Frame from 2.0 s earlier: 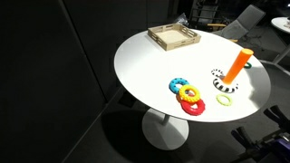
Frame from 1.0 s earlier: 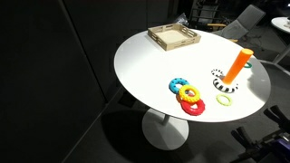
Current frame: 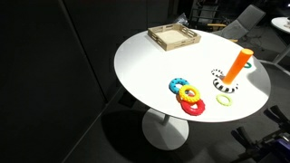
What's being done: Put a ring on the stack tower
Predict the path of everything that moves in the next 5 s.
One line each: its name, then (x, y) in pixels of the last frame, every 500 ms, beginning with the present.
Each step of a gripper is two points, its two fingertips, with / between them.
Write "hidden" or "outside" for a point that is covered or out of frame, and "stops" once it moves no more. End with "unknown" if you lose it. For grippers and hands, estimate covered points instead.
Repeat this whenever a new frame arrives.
dark green ring: (246, 65) (246, 65) (246, 65) (246, 65) (246, 65) (246, 65) (246, 65) (246, 65) (246, 65) (248, 62) (253, 49)
gripper: outside outside outside/(288, 39) (285, 46)/(271, 49) (271, 52)/(258, 55) (261, 57)/(249, 60) (255, 60)/(244, 63) (252, 60)/(241, 64) (250, 61)/(239, 65) (248, 60)/(240, 63) (254, 48)/(245, 51)

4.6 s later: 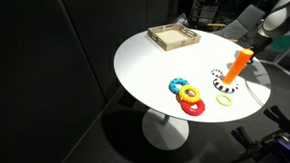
dark green ring: (248, 62) (254, 46) (261, 35) (264, 30) (263, 33) (264, 35) (265, 33) (266, 32) (265, 34) (260, 38) (256, 43)
gripper: (249, 59)/(241, 62) (255, 45)/(247, 48) (262, 32)/(254, 35) (264, 28)/(256, 31) (262, 32)/(254, 35) (261, 34)/(254, 36) (263, 32)/(256, 35) (265, 31)/(258, 33) (264, 32)/(257, 34) (257, 34)/(251, 37) (252, 41)/(247, 44)

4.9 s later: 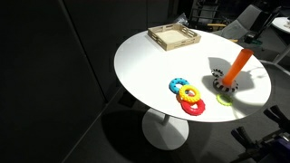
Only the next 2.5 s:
dark green ring: (256, 42) (255, 48) (253, 51) (252, 51) stops
gripper: (253, 40)/(247, 43) (252, 46)/(247, 49) (252, 50)/(248, 53) (251, 52)/(247, 56) (250, 47)/(246, 53) (251, 49)/(247, 55)

